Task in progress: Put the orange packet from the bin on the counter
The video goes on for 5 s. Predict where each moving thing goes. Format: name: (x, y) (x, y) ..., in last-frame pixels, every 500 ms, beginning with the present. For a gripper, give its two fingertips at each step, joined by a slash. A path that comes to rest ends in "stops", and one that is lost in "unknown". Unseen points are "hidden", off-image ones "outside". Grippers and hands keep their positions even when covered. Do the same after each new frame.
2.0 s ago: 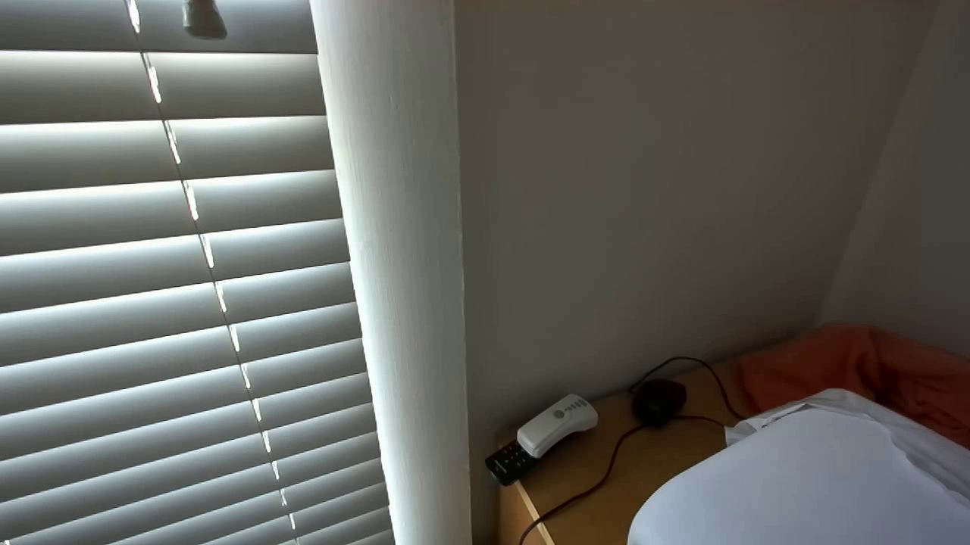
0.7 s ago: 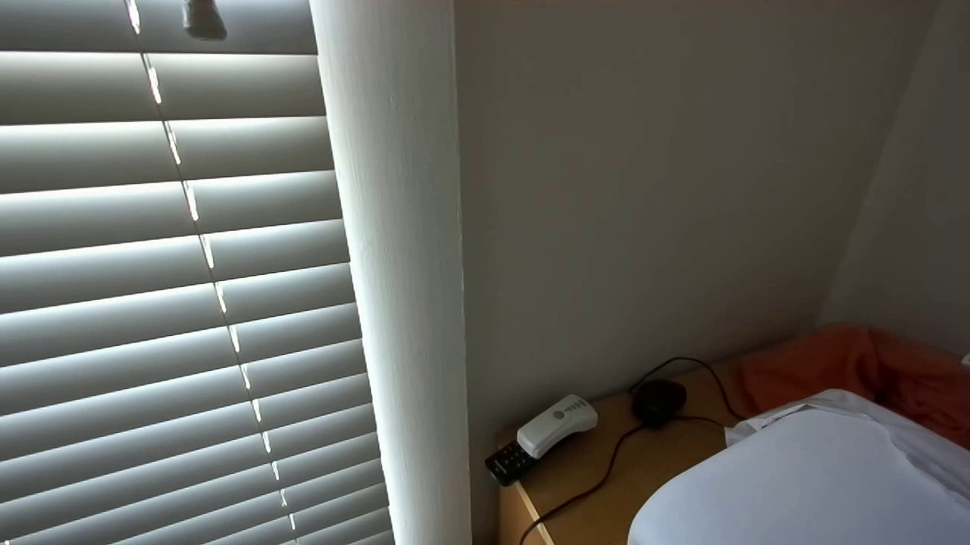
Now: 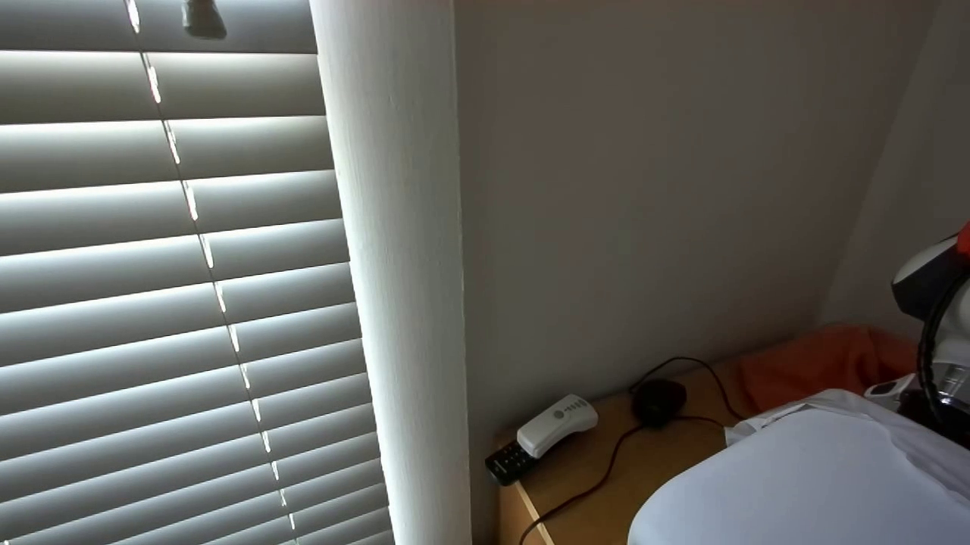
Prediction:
black robot gripper: (894, 522)/(867, 484) (881, 536)/(853, 502) (874, 540)/(852, 512) (872, 538)/(857, 520) (879, 532)/(870, 522) (931, 503)/(921, 494) outside outside outside (948, 434)/(968, 449) (935, 408)/(968, 429)

